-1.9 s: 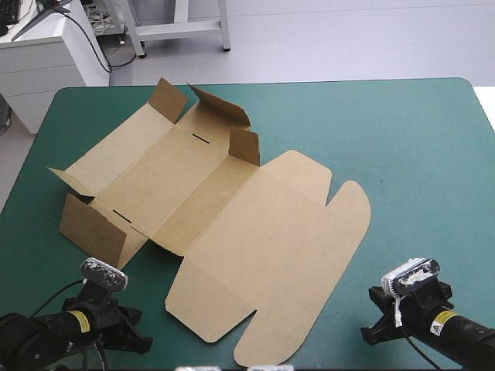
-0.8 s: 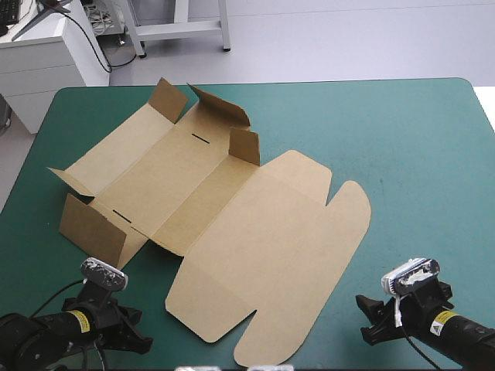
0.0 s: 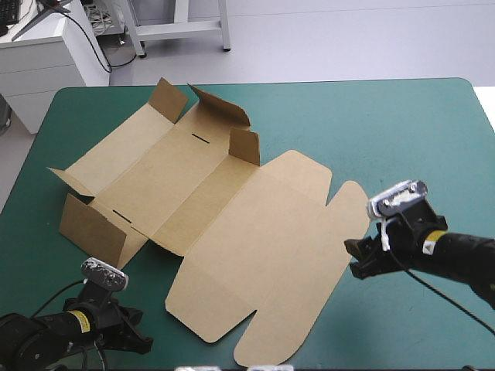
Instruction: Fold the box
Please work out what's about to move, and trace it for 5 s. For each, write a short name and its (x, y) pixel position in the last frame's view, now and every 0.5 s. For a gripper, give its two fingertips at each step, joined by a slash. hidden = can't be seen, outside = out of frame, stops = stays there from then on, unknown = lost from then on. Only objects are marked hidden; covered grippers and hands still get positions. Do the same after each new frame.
brown cardboard box: (219, 218) (219, 218) (219, 218) (219, 218) (219, 218) (219, 218) (219, 218) (222, 220) (234, 231) (245, 241) (246, 245)
left gripper: (142, 313)/(152, 342) (144, 311)/(153, 339) (144, 311)/(153, 339) (144, 311)/(153, 339) (144, 311)/(153, 339) (144, 311)/(153, 339) (144, 311)/(153, 339) (144, 310)/(153, 338) (146, 301)/(153, 332) (148, 294)/(152, 327) (148, 294)/(152, 327)
right gripper: (351, 268)/(346, 244) (311, 185)/(311, 174) (285, 154)/(283, 146) (266, 152)/(264, 143) (249, 151)/(246, 143) (236, 162)/(235, 150) (237, 162)/(237, 154) (238, 162)/(240, 157) (243, 162)/(243, 157) (250, 165)/(245, 158) (268, 176)/(244, 156)

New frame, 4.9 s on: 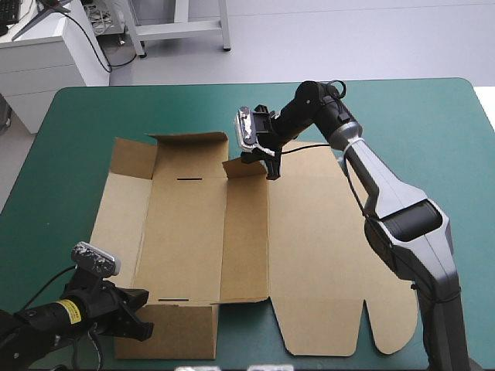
left gripper: (148, 294)/(152, 327) (148, 294)/(152, 327) (147, 289)/(152, 323) (138, 261)/(148, 292) (130, 215)/(145, 238) (146, 183)/(149, 198) (120, 163)/(119, 177) (59, 153)/(59, 174) (73, 179)/(36, 200) (105, 230)/(71, 253) (127, 240)/(92, 259)
right gripper: (269, 179)/(243, 158) (266, 167)/(247, 146) (277, 146)/(267, 128) (312, 115)/(311, 106) (332, 116)/(330, 111) (343, 147)/(342, 142) (359, 189)/(358, 183) (379, 242)/(377, 235) (386, 269)/(398, 235) stops

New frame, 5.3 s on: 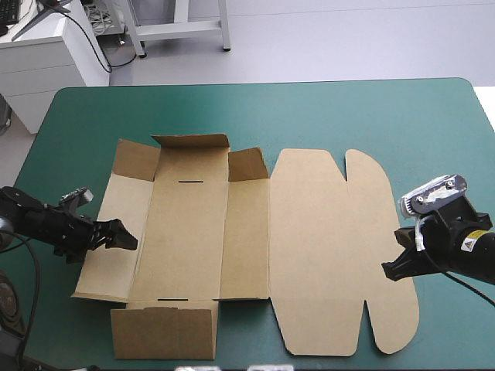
brown cardboard box: (247, 247) (248, 246) (251, 245) (264, 239) (276, 233) (295, 246) (276, 248) (257, 248) (257, 257) stops
left gripper: (137, 245)/(102, 260) (132, 253)/(126, 254) (131, 252)/(127, 253) (152, 221)/(148, 223) (172, 191)/(168, 193) (205, 193)/(200, 194) (218, 191)/(214, 189) (220, 187)/(217, 184) (220, 203)/(217, 199) (222, 207)/(218, 203) (223, 208)/(219, 204)
right gripper: (384, 271)/(396, 234) (385, 271)/(396, 234) (385, 270)/(396, 234) (389, 265)/(401, 225) (393, 259)/(406, 216) (393, 255)/(407, 213) (393, 254)/(407, 212) (392, 250)/(407, 210) (392, 248)/(407, 208) (398, 221)/(406, 180) (357, 146)/(364, 123)

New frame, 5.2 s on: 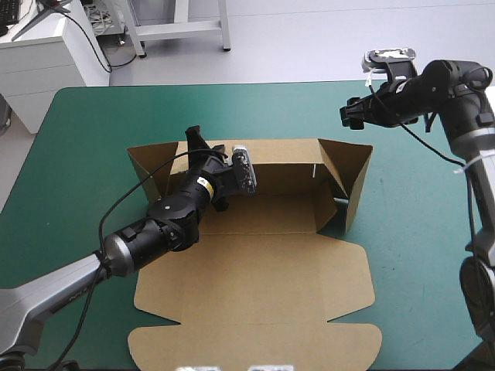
right gripper: (343, 119)/(349, 103) (336, 135)/(340, 119) (338, 134)/(343, 117) (341, 132)/(347, 114) (354, 86)/(367, 70) (337, 80)/(346, 65) (323, 121)/(329, 105) (325, 140)/(329, 127) (325, 172)/(331, 158) (314, 191)/(323, 173) (309, 194)/(306, 180)

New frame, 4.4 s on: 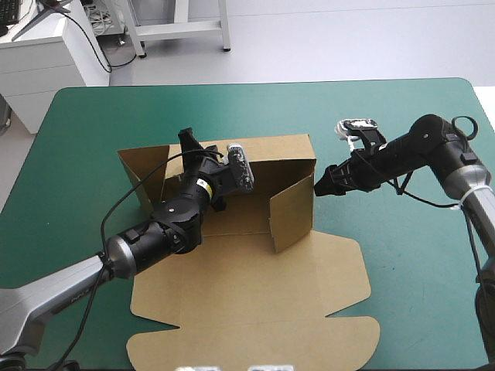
brown cardboard box: (246, 258) (246, 258) (245, 258) (245, 258) (270, 248) (285, 239) (284, 238) (282, 239) (280, 240) (278, 231) (279, 240)
left gripper: (221, 209)/(217, 205) (218, 211)/(215, 205) (215, 213)/(212, 206) (215, 215)/(206, 182) (243, 231)/(227, 180) (265, 249)/(246, 190) (259, 249)/(244, 197) (227, 217)/(221, 188) (136, 108)/(139, 126) (87, 131)/(103, 149) (85, 146)/(104, 164)
right gripper: (315, 191)/(326, 172) (309, 194)/(309, 179) (304, 197)/(292, 186) (308, 195)/(296, 182) (313, 176)/(311, 168) (316, 162)/(319, 157) (316, 160)/(319, 156) (315, 161)/(318, 157) (315, 162)/(318, 158) (324, 155)/(327, 151) (317, 156)/(320, 152)

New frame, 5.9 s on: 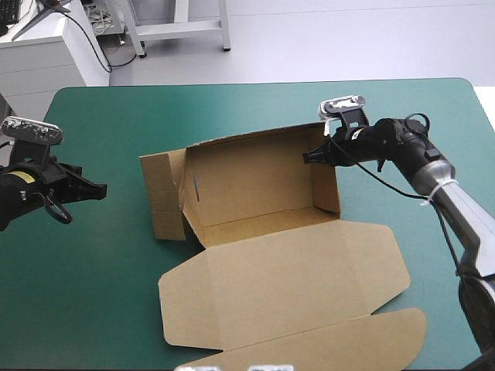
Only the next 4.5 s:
brown cardboard box: (280, 255) (277, 251) (275, 247) (274, 245) (274, 244) (274, 244) (286, 240) (319, 214) (338, 187) (333, 181)
left gripper: (84, 172)/(106, 191) (84, 172)/(106, 191) (84, 172)/(107, 192) (84, 172)/(107, 192) (85, 174)/(107, 194) (86, 175)/(108, 195) (86, 175)/(108, 195) (86, 176)/(108, 195) (96, 190)/(115, 205) (164, 194)/(164, 204)
right gripper: (304, 158)/(308, 155) (308, 151)/(308, 144) (313, 143)/(308, 134) (307, 146)/(303, 137) (298, 159)/(303, 149) (294, 158)/(300, 154) (294, 148)/(299, 145) (333, 117)/(338, 114) (381, 92)/(387, 88) (390, 88)/(396, 84)

